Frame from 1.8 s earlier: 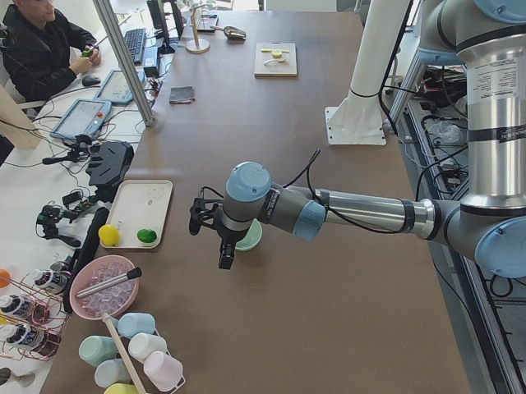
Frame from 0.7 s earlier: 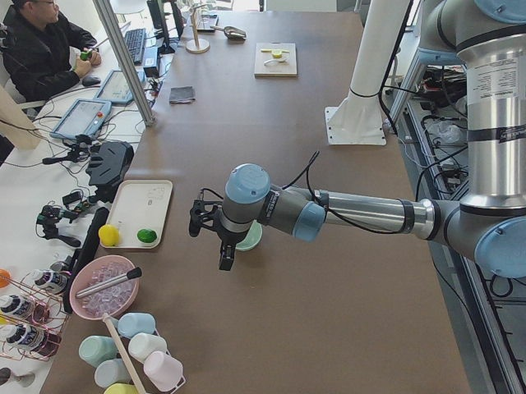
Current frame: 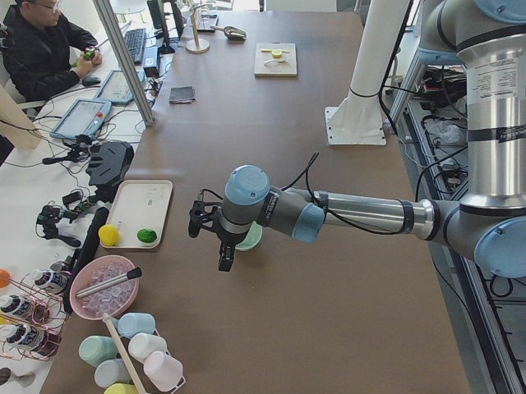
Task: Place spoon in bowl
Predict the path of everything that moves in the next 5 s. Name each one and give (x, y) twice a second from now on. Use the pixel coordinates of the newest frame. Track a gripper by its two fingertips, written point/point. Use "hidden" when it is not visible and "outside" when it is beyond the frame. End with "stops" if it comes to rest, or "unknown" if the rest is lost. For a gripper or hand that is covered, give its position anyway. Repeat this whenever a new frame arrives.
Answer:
light green bowl: (246, 235) (246, 235) (246, 235) (246, 235) (246, 235) hidden hidden (246, 232) (247, 229) (242, 206) (232, 164)
robot's left gripper: (222, 266)/(226, 237) (221, 262)/(226, 233) (222, 256)/(227, 227) (216, 259)/(224, 230) (209, 255)/(216, 228) (219, 254)/(225, 229) (230, 256)/(235, 232) (236, 258)/(241, 235) (240, 254)/(243, 241) (241, 238)/(242, 237) (230, 190)/(230, 189)
robot's right gripper: (260, 13)/(261, 8) (260, 13)/(261, 8) (258, 12)/(259, 7) (254, 18)/(253, 13) (252, 22)/(250, 19) (250, 25)/(248, 21) (249, 27)/(248, 24) (249, 29)/(247, 26) (248, 31)/(246, 28) (249, 33)/(247, 30) (250, 36)/(247, 33)

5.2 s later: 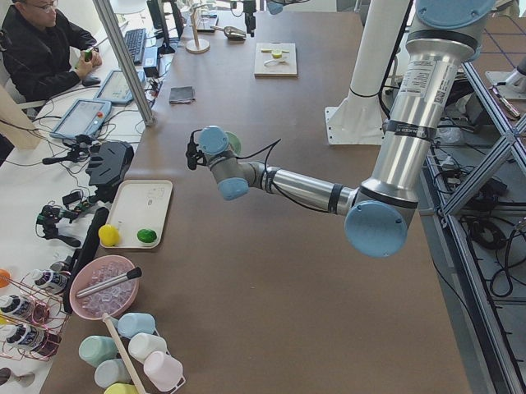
light green bowl: (228, 145) (233, 133) (238, 121) (242, 113) (243, 117) (244, 117) (244, 117) (244, 117) hidden hidden hidden
robot's left gripper: (225, 168)/(225, 167) (226, 138)/(226, 137) (237, 124)/(237, 123) (245, 125)/(245, 124) (246, 126)/(246, 116) (234, 119)/(234, 102) (227, 122)/(228, 105) (222, 133)/(225, 115) (216, 140)/(220, 123) stops
robot's right gripper: (251, 38)/(247, 35) (252, 44)/(246, 40) (253, 49)/(247, 45) (255, 51)/(248, 47) (257, 54)/(250, 50) (261, 58)/(255, 53) (270, 55)/(265, 49) (272, 60)/(268, 53) (275, 64)/(270, 58) (274, 66)/(270, 61) (273, 66)/(272, 64)

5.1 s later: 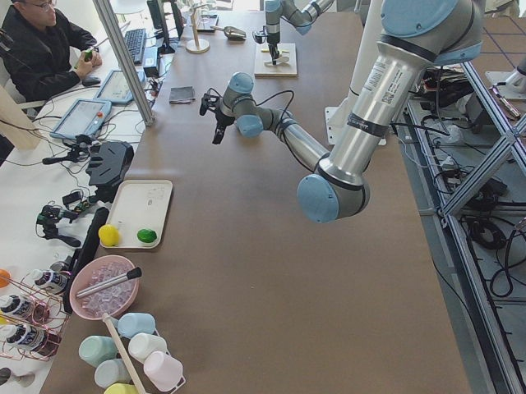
white spoon: (278, 61) (274, 56) (264, 60) (253, 66) (243, 79) (238, 97) (237, 104) (236, 111) (235, 116) stops
robot's left gripper: (214, 143)/(219, 127) (214, 145)/(218, 128) (205, 159)/(211, 143) (189, 183)/(198, 166) (177, 208)/(188, 188) (177, 215)/(188, 195) (175, 217)/(186, 197) (172, 215)/(183, 195) (171, 213)/(182, 193) (174, 212)/(186, 190) (181, 227)/(194, 204)
robot's right gripper: (273, 65)/(272, 64) (269, 61)/(269, 61) (256, 56)/(256, 56) (246, 66)/(246, 65) (234, 85)/(234, 84) (233, 101)/(232, 100) (232, 103)/(232, 102) (231, 105)/(231, 101) (228, 94)/(229, 87) (237, 59)/(237, 50) (248, 29)/(244, 20)

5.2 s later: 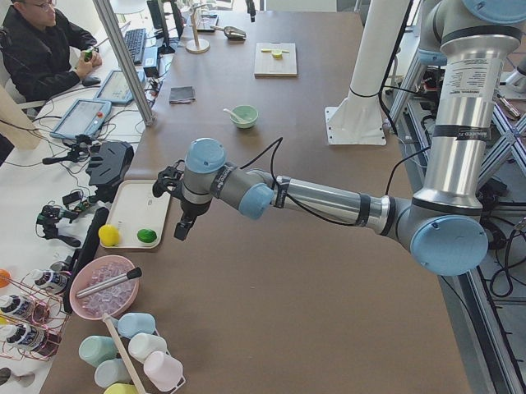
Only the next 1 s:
robot's left gripper: (183, 239)/(198, 216) (188, 266)/(201, 237) (206, 279)/(216, 248)
robot's right gripper: (253, 22)/(250, 14) (265, 14)/(262, 7) (271, 6)/(269, 0)

